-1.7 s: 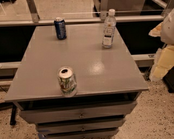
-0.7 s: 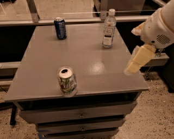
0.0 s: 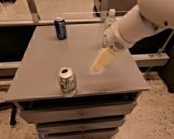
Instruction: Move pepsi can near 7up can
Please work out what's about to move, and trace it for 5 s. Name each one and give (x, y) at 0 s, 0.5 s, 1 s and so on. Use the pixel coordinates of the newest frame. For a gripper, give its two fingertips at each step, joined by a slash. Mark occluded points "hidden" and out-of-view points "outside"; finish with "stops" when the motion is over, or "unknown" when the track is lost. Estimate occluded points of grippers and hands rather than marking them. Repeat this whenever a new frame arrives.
robot gripper with yellow fingers: (92, 70)/(105, 33) (82, 68)/(96, 35) (79, 67)/(93, 36) (78, 64)/(94, 34) (76, 56)/(95, 30) (71, 48)/(92, 26) (62, 42)/(85, 24) (57, 39)/(80, 23) (54, 36)/(75, 22) (53, 33)/(71, 23) (54, 31)/(65, 26)

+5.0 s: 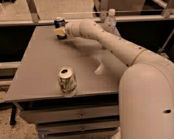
blue pepsi can: (60, 29) (64, 30) (67, 31) (77, 34) (87, 37) (94, 43) (95, 52) (93, 59) (88, 63) (89, 67) (91, 69)
robot gripper with yellow fingers: (54, 31)/(65, 26) (58, 32)/(67, 27) (61, 34)/(70, 28) (71, 38)/(79, 31) (81, 42)/(88, 33) (88, 48)/(95, 38) (89, 57)/(96, 47) (87, 66)/(94, 54) (82, 71)/(89, 57) (83, 75)/(90, 59) (86, 78)/(92, 61)

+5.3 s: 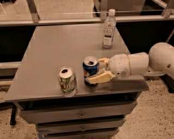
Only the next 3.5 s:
blue pepsi can: (91, 71) (89, 72) (87, 72) (85, 72) (84, 73) (84, 75) stops
robot gripper with yellow fingers: (87, 80)/(92, 63) (86, 82)/(90, 64) (83, 82)/(88, 64) (81, 82)/(86, 64) (83, 87)/(85, 62) (88, 94)/(86, 59) (94, 95)/(92, 57) (103, 89)/(103, 52)

